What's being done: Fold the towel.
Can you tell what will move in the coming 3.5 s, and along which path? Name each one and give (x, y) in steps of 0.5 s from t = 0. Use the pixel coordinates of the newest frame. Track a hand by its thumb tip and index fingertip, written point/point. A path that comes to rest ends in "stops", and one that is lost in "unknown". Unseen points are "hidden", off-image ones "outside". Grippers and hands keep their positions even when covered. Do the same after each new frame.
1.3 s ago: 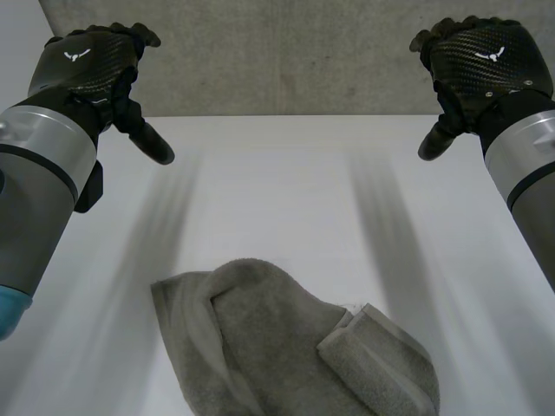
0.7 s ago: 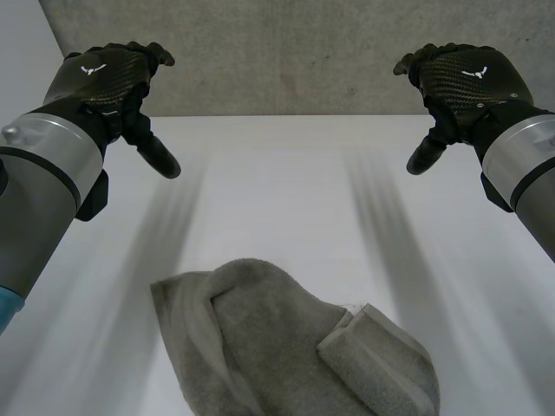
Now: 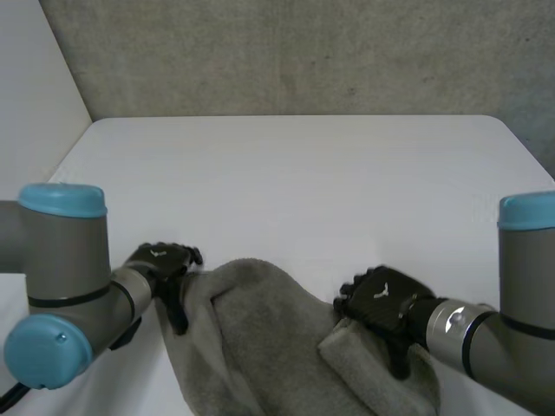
gray towel: (293, 347) (286, 89) (300, 226) (306, 233) (312, 241) (317, 248) (263, 190) (231, 156)
left robot hand: (180, 328)/(199, 262) (133, 68)/(129, 42) (174, 207)/(173, 178) (173, 223)/(173, 196) (171, 239)/(173, 214) (170, 255)/(173, 231) (94, 139)/(101, 110) (49, 69)/(57, 37)
right robot hand: (401, 374)/(340, 310) (380, 62)/(369, 38) (375, 214)/(352, 185) (397, 242)/(371, 200) (419, 270)/(391, 215) (441, 298)/(410, 231) (480, 174)/(456, 134) (503, 99)/(484, 76)

